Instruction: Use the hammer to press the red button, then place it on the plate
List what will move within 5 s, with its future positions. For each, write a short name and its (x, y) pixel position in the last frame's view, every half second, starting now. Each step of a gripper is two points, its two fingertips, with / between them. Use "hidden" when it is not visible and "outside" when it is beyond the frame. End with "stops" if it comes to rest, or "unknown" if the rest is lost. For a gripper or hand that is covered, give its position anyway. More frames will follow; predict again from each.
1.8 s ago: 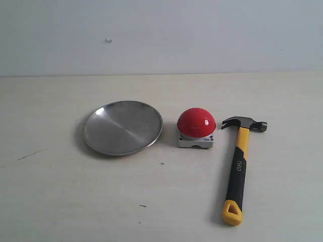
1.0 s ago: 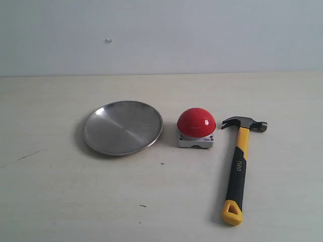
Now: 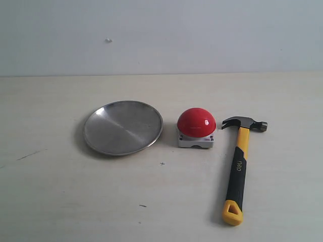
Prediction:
robot's right gripper: outside outside (255, 86)/(255, 87) (259, 117)/(278, 121) (257, 132)/(283, 136) (245, 122)/(272, 129) (232, 128)/(259, 135) (230, 132)/(257, 139) (228, 130)/(252, 137) (226, 136)/(249, 142) (227, 137)/(248, 142)

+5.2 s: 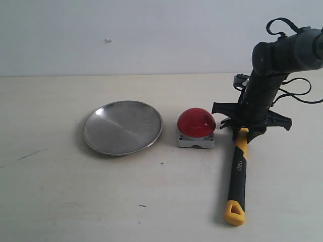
black and yellow hammer: (239, 169) (243, 168) (256, 150) (274, 129) (248, 110) (233, 128) (229, 148) (217, 144) (191, 128) (169, 117) (151, 110)
robot's left gripper: outside outside outside outside outside outside outside outside outside outside (58, 153)/(71, 154)
robot's right gripper: (232, 138)/(245, 141) (232, 136)/(245, 139) (241, 111)/(255, 113) (261, 77)/(274, 82) (247, 44)/(256, 54) (233, 59)/(240, 68) (225, 77)/(232, 84) (209, 74)/(219, 80) (169, 81)/(180, 85) (154, 61)/(166, 65) (140, 55)/(155, 60)

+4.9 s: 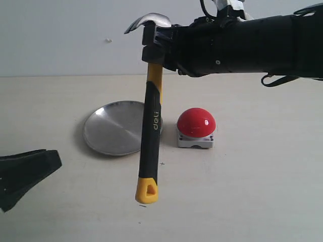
black and yellow hammer: (151, 108) (150, 116) (149, 118) (148, 118) (150, 120) (153, 124) (155, 125) (157, 124) (157, 122) (159, 120) (165, 122)
robot's left gripper: (45, 155)/(58, 157) (104, 155)/(114, 159) (120, 152)/(135, 160) (133, 150)/(150, 156) (146, 154)/(161, 157) (165, 156)/(182, 165) (164, 158)/(178, 163) (165, 154)/(177, 158) (161, 154)/(170, 156) (160, 151)/(169, 153) (161, 146)/(169, 147)
robot's right gripper: (142, 51)/(157, 57) (140, 64)/(154, 69) (142, 64)/(156, 69) (141, 64)/(155, 70) (143, 64)/(157, 69) (145, 71)/(159, 76) (148, 73)/(162, 78) (153, 72)/(166, 78) (153, 71)/(167, 77) (147, 67)/(173, 78) (166, 77)/(197, 88)

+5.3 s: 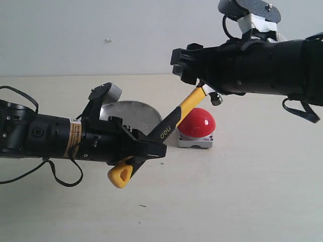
black and yellow hammer: (169, 123) (163, 109) (157, 105) (164, 109) (175, 109) (185, 109) (185, 104) (168, 91) (150, 79) (131, 92) (111, 113)
robot's left gripper: (159, 148)/(168, 149) (148, 126)/(157, 127) (149, 129)/(161, 132) (151, 136)/(167, 139) (164, 155)/(180, 156) (177, 156)/(193, 158) (190, 103)/(208, 105) (166, 177)/(180, 181) (160, 96)/(175, 94) (115, 96)/(121, 88) (120, 130)/(124, 122)
robot's right gripper: (174, 67)/(207, 76) outside outside stops

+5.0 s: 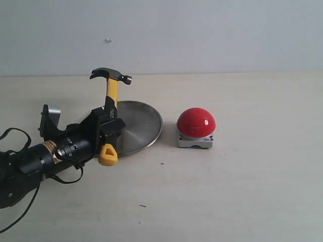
black and yellow hammer: (111, 113) (114, 116) (112, 121) (114, 122) (119, 121) (124, 120) stops
robot's left gripper: (120, 130)/(124, 122) (122, 132)/(127, 124) (120, 138)/(125, 130) (123, 139)/(130, 128) (130, 141)/(140, 125) (133, 136)/(143, 120) (102, 126)/(102, 126) (56, 91)/(57, 91) outside outside outside

